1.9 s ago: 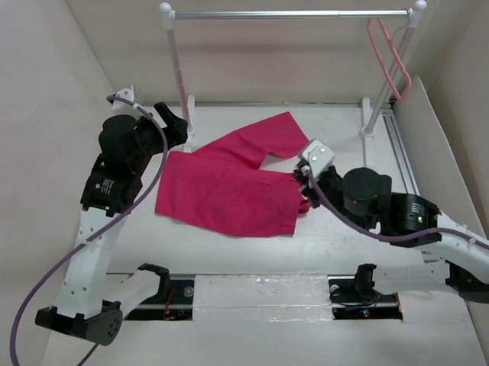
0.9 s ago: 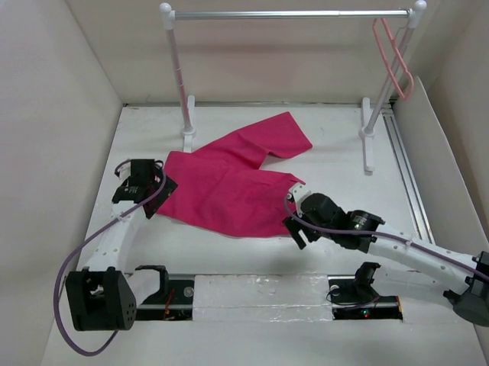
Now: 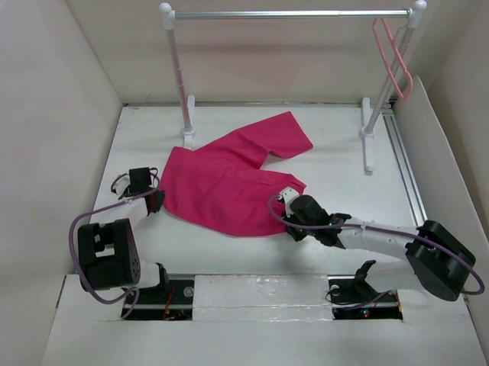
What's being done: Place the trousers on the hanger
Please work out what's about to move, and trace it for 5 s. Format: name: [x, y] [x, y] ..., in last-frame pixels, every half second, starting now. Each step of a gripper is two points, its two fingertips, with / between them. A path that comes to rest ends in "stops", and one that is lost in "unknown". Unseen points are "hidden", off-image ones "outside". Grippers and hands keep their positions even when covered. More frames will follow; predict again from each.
pink trousers: [234, 180] [228, 174] [229, 162] [249, 179] [252, 179] [254, 178] [255, 178] [249, 192] [250, 201] stops
robot's left gripper: [160, 202]/[161, 199] [117, 128]/[118, 127] [85, 59]/[86, 57] [190, 123]/[205, 116] [199, 171]/[203, 169] [214, 198]/[227, 192] [228, 185]/[230, 185] [211, 170]/[212, 169] [184, 196]/[198, 191] [153, 200]/[177, 181] [154, 227]/[167, 207]
robot's right gripper: [287, 230]/[287, 230] [297, 172]/[297, 172] [345, 126]/[345, 126] [339, 148]/[339, 148] [317, 147]/[333, 140] [322, 206]/[346, 199] [336, 212]/[342, 213] [350, 189]/[350, 189] [387, 170]/[387, 170] [325, 186]/[347, 180] [344, 203]/[357, 205]

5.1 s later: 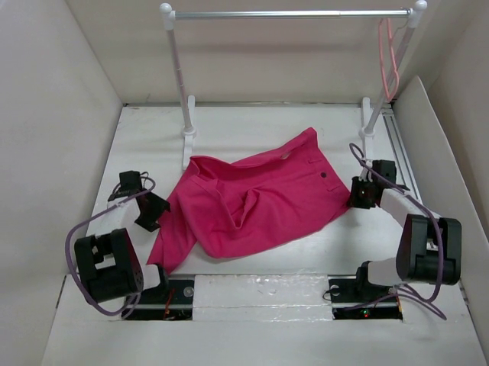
pink trousers: [251, 203] [258, 201] [254, 199] [268, 207] [273, 210] [274, 210] [275, 210] [277, 210] [264, 204] stops
robot's left gripper: [160, 223]/[168, 211] [168, 193]/[168, 192] [148, 140]/[149, 139] [136, 138]/[149, 124] [192, 150]/[194, 149] [198, 203]/[224, 202] [200, 199]/[202, 199] [191, 156]/[193, 156] [140, 130]/[151, 126] [152, 155]/[159, 151] [148, 180]/[166, 171]
robot's right gripper: [348, 204]/[351, 204] [382, 196]/[382, 196] [377, 205]/[377, 205] [390, 199]/[390, 199] [376, 188]/[392, 189] [321, 189]/[340, 181] [312, 200]/[330, 191] [316, 213]/[327, 209] [319, 218]/[333, 213] [327, 213]/[327, 213] [316, 215]/[329, 208]

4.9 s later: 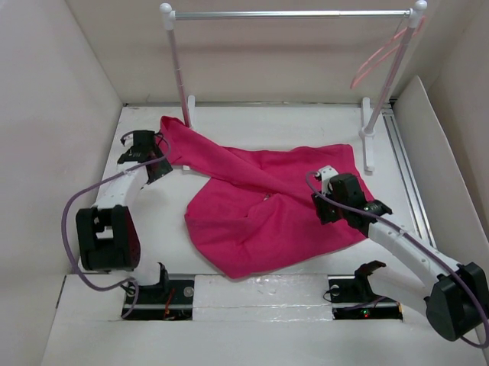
pink trousers: [264, 204] [264, 204] [264, 204] [264, 204] [262, 214] [263, 217] [263, 217] [273, 207] [284, 200] stops
robot's left gripper: [143, 185]/[163, 173] [148, 173]/[165, 166] [154, 166]/[155, 165] [154, 141]/[155, 140] [181, 178]/[197, 168] [187, 176]/[199, 168] [187, 167]/[197, 161] [174, 149]/[185, 142] [164, 160]/[175, 154] [170, 157]/[186, 152] [177, 158]/[178, 158]
robot's right gripper: [318, 213]/[329, 208] [314, 216]/[327, 208] [318, 214]/[320, 213] [311, 209]/[325, 200] [309, 229]/[309, 229] [318, 193]/[338, 187] [350, 183]/[371, 187] [360, 180]/[360, 180] [373, 154]/[396, 162] [303, 187]/[322, 182] [282, 195]/[301, 184]

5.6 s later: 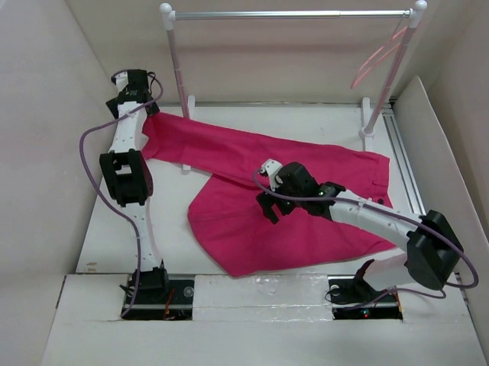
pink trousers: [280, 196] [279, 195] [278, 195] [278, 195] [278, 193] [275, 187] [269, 184] stops
robot's left gripper: [125, 126]/[148, 115] [132, 147]/[154, 136] [181, 200]/[201, 195] [204, 191]/[205, 190] [189, 183]/[191, 182] [156, 152]/[158, 151] [150, 155]/[171, 146] [140, 195]/[147, 188] [154, 200]/[158, 192] [136, 178]/[137, 177] [104, 167]/[105, 166]
robot's right gripper: [264, 214]/[281, 197] [276, 204]/[276, 204] [270, 214]/[285, 195] [283, 222]/[299, 206] [301, 212]/[305, 210] [304, 206]/[310, 204] [300, 201]/[314, 193] [295, 204]/[295, 204] [294, 209]/[301, 203] [306, 210]/[324, 200] [333, 210]/[353, 205]

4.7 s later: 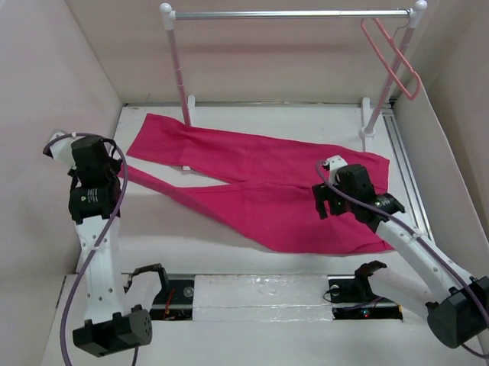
pink trousers: [269, 185] [266, 188] [266, 188] [255, 193] [252, 194] [252, 194] [252, 194] [251, 195] [251, 195] [251, 194] [252, 188]
robot's left gripper: [106, 163]/[107, 161] [119, 165]/[120, 164] [124, 158]/[125, 157] [85, 203]/[103, 178] [144, 164]/[155, 152] [132, 163]/[140, 150] [137, 155]/[137, 154] [120, 176]/[121, 175] [134, 167]/[140, 159] [137, 206]/[144, 196] [139, 181]/[144, 174]
robot's right gripper: [317, 207]/[338, 199] [352, 208]/[372, 207] [356, 199]/[378, 204] [333, 211]/[354, 208] [329, 206]/[329, 206] [314, 210]/[324, 204] [312, 206]/[322, 200] [320, 202]/[330, 197] [346, 191]/[352, 190] [331, 205]/[339, 203] [332, 203]/[341, 201]

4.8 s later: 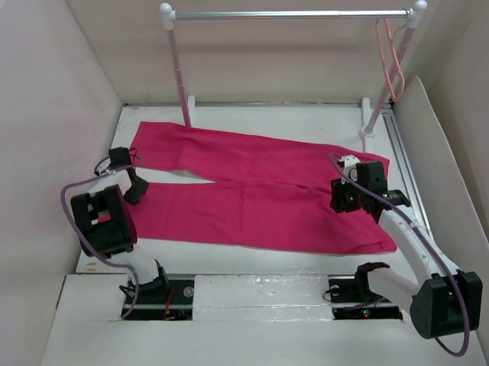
pink trousers: [251, 192] [252, 185] [252, 185] [252, 185] [255, 185] stops
robot's left gripper: [138, 200]/[143, 193] [138, 177]/[145, 167] [107, 207]/[112, 191] [105, 212]/[107, 200] [120, 200]/[120, 199] [149, 160]/[149, 159] [166, 167]/[167, 165] [160, 159]/[160, 158] [158, 158]/[158, 157] [158, 160]/[158, 159] [159, 162]/[159, 161]
robot's right gripper: [330, 205]/[339, 202] [332, 200]/[344, 198] [313, 205]/[316, 203] [309, 217]/[316, 212] [320, 226]/[332, 222] [348, 232]/[362, 237] [340, 245]/[352, 257] [338, 249]/[348, 260] [331, 244]/[333, 245] [315, 233]/[327, 246] [310, 240]/[321, 255]

